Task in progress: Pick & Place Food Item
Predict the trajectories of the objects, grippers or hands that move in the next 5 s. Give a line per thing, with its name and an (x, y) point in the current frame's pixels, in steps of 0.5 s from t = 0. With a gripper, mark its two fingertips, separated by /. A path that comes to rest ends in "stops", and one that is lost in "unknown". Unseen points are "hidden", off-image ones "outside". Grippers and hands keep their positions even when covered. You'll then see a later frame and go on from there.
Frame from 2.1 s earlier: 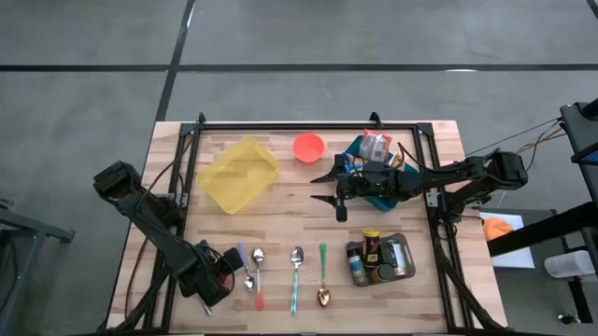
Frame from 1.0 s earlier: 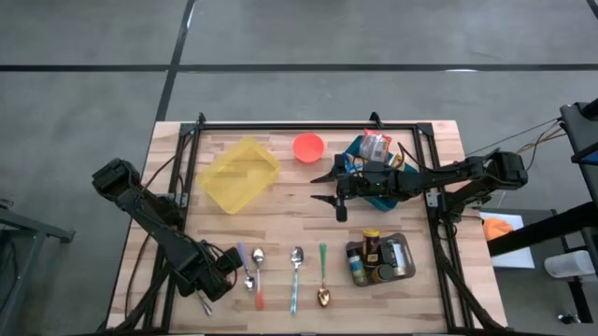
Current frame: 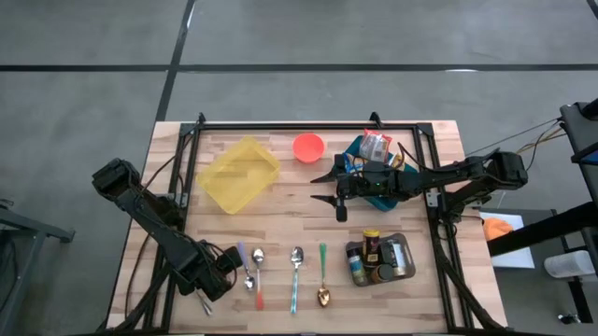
spice jar with pink lid: hidden hidden (228, 267) (247, 244) (268, 225) (288, 217) (295, 217) (295, 216) stops
robot's left gripper: (213, 279)/(225, 272) (215, 277)/(227, 271) (224, 267)/(235, 261) (236, 244)/(247, 239) (261, 221)/(271, 219) (283, 218)/(293, 216) (290, 214)/(302, 212) (290, 214)/(303, 211) (290, 213)/(306, 211) (289, 210)/(306, 210) (279, 209)/(296, 210)

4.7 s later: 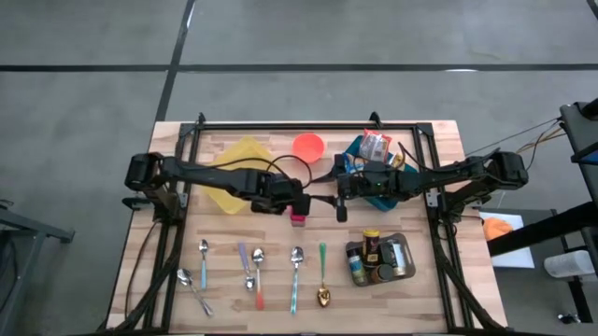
robot's left gripper: (284, 209)/(301, 210) (275, 209)/(293, 210) (266, 208)/(283, 209) (259, 198)/(269, 204) (248, 186)/(255, 197) stops
robot's right gripper: (310, 195)/(310, 182) (310, 195)/(310, 183) (310, 195)/(310, 183) (311, 196)/(311, 184) (311, 196)/(311, 184) (311, 196)/(311, 184) (311, 196)/(311, 184) (309, 194)/(309, 183) (305, 189)/(311, 185) (289, 202)/(298, 197) (292, 200)/(302, 196)

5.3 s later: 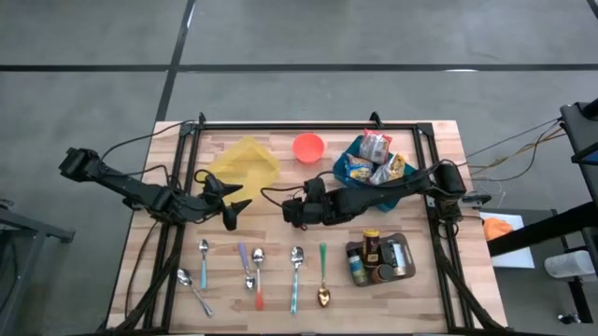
robot's right gripper: (296, 201)/(306, 199) (295, 203)/(306, 201) (295, 202)/(306, 200) (296, 204)/(307, 203) (295, 205)/(308, 203) (288, 208)/(307, 204) (289, 211)/(309, 208) (288, 213)/(307, 210) (286, 211)/(306, 207) (281, 214)/(299, 201) (286, 210)/(307, 202)

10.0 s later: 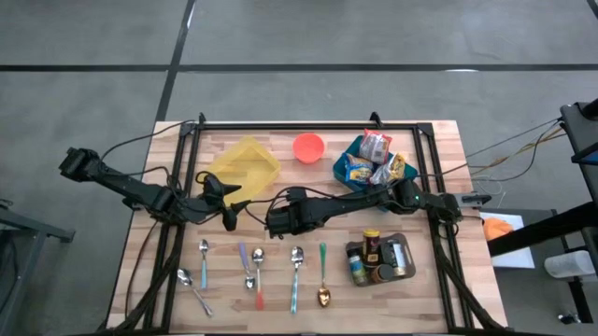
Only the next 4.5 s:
robot's right gripper: (292, 208)/(304, 206) (293, 208)/(304, 206) (293, 208)/(305, 206) (294, 208)/(306, 205) (301, 211)/(314, 207) (317, 224)/(329, 216) (356, 250)/(362, 237) (357, 255)/(367, 246) (356, 255)/(369, 249) (351, 259)/(366, 252)

